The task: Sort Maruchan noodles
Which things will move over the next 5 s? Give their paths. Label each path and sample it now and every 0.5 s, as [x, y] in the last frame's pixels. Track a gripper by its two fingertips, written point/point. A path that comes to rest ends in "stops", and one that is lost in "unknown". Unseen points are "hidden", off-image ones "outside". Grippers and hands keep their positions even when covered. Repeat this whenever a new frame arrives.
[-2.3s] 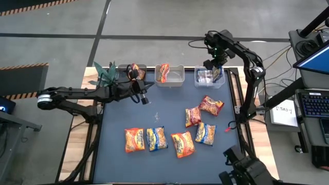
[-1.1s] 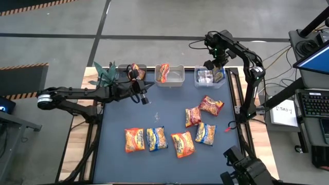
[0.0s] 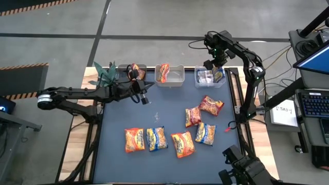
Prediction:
red noodle packet: [193, 117] [193, 117] [193, 117] [193, 117] [193, 117] [193, 117] [193, 117] [192, 117] [189, 118] [188, 118] [182, 115]
robot's right gripper: [219, 68]/[220, 68] [220, 67]/[224, 65] [219, 65]/[223, 63] [219, 59]/[223, 58] [211, 59]/[215, 57] [194, 93]/[196, 91] [189, 110]/[189, 109] [190, 112]/[190, 111] [175, 108]/[176, 107] [193, 113]/[194, 112] [184, 114]/[184, 112]

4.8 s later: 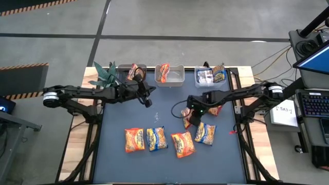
red noodle packet: [188, 118] [174, 111] [173, 111] [173, 112] [173, 112] [172, 112] stops
robot's left gripper: [156, 87]/[156, 87] [156, 87]/[156, 87] [156, 88]/[156, 88] [157, 89]/[157, 89] [157, 89]/[157, 89] [157, 89]/[157, 89] [157, 89]/[157, 89] [157, 88]/[157, 88] [161, 98]/[161, 102] [167, 102]/[166, 112] [168, 105]/[167, 114]
robot's right gripper: [193, 116]/[193, 115] [172, 106]/[173, 104] [181, 106]/[181, 105] [182, 107]/[185, 103] [176, 111]/[181, 106] [173, 115]/[178, 109] [171, 114]/[176, 109] [172, 113]/[175, 109] stops

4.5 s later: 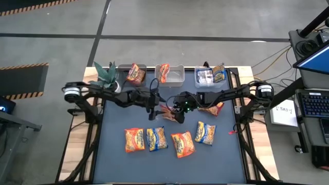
red noodle packet: [170, 113] [170, 113] [170, 113] [170, 112] [171, 111] [171, 111] [171, 111] [171, 111] [171, 111] [171, 111] [170, 106]
robot's left gripper: [167, 102]/[166, 112] [168, 105]/[167, 114] [168, 107]/[167, 112] [168, 107]/[168, 110] [163, 96]/[163, 99] [159, 94]/[159, 98] [167, 95]/[168, 105] [173, 103]/[173, 112] [173, 106]/[173, 115] [173, 107]/[173, 112] [174, 104]/[174, 109]
robot's right gripper: [171, 113]/[172, 108] [171, 113]/[172, 108] [171, 114]/[173, 108] [172, 108]/[174, 99] [177, 100]/[179, 89] [179, 101]/[181, 90] [182, 98]/[184, 87] stops

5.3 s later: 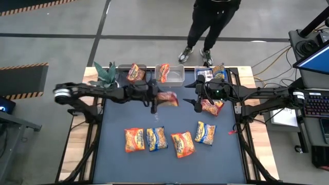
red noodle packet: [167, 99] [147, 68] [145, 69] [142, 70] [140, 71] [140, 72] [141, 73] stops
robot's left gripper: [168, 94]/[168, 100] [144, 67]/[148, 70] [137, 67]/[141, 68] [137, 69]/[141, 70] [135, 70]/[139, 71] [138, 72]/[142, 73] [137, 70]/[143, 71] [146, 73]/[149, 76] [146, 74]/[147, 75] [155, 88]/[156, 89] [155, 105]/[155, 106]
robot's right gripper: [183, 99]/[185, 88] [183, 99]/[185, 88] [183, 99]/[185, 88] [183, 97]/[185, 86] [183, 97]/[185, 86] [183, 97]/[185, 86] [183, 97]/[185, 86] [183, 96]/[186, 85] [183, 96]/[186, 85] [184, 102]/[189, 96] [188, 126]/[192, 123]

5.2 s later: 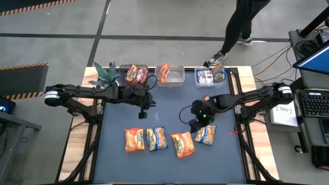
blue noodle packet: [206, 134] [205, 134] [195, 127] [186, 120] [187, 120] [180, 119] [175, 119] [170, 119] stops
robot's left gripper: [156, 104]/[156, 105] [156, 104]/[156, 105] [156, 104]/[156, 105] [159, 102]/[159, 103] [165, 108]/[165, 110] [172, 113]/[172, 115] [164, 117]/[164, 118] [160, 117]/[160, 118] stops
robot's right gripper: [191, 133]/[197, 130] [207, 144]/[216, 138] [203, 141]/[207, 137] [190, 122]/[191, 122] [198, 120]/[199, 119] [188, 123]/[188, 122] [186, 121]/[186, 120] [183, 118]/[186, 116] [180, 117]/[185, 114] [175, 119]/[180, 116] [172, 119]/[175, 117]

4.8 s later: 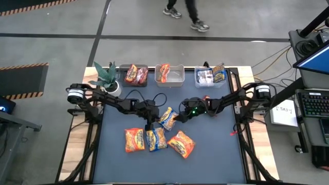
blue noodle packet: [168, 119] [167, 118] [167, 117] [167, 117] [167, 115] [172, 103] [202, 76] [214, 68] [213, 68] [211, 68] [210, 70]
robot's left gripper: [159, 119]/[159, 120] [159, 119]/[159, 120] [160, 119]/[160, 120] [161, 119]/[161, 120] [158, 108]/[158, 109] [154, 93]/[154, 95] [154, 89]/[154, 90] [154, 89]/[154, 91] [152, 85]/[152, 87] stops
robot's right gripper: [173, 119]/[177, 116] [168, 119]/[172, 116] [168, 119]/[170, 116] [168, 118]/[170, 117] [168, 116]/[169, 114] [169, 105]/[170, 103] [194, 72]/[198, 70] [210, 73]/[215, 72] [210, 73]/[214, 72] [209, 70]/[213, 69] [207, 74]/[212, 73]

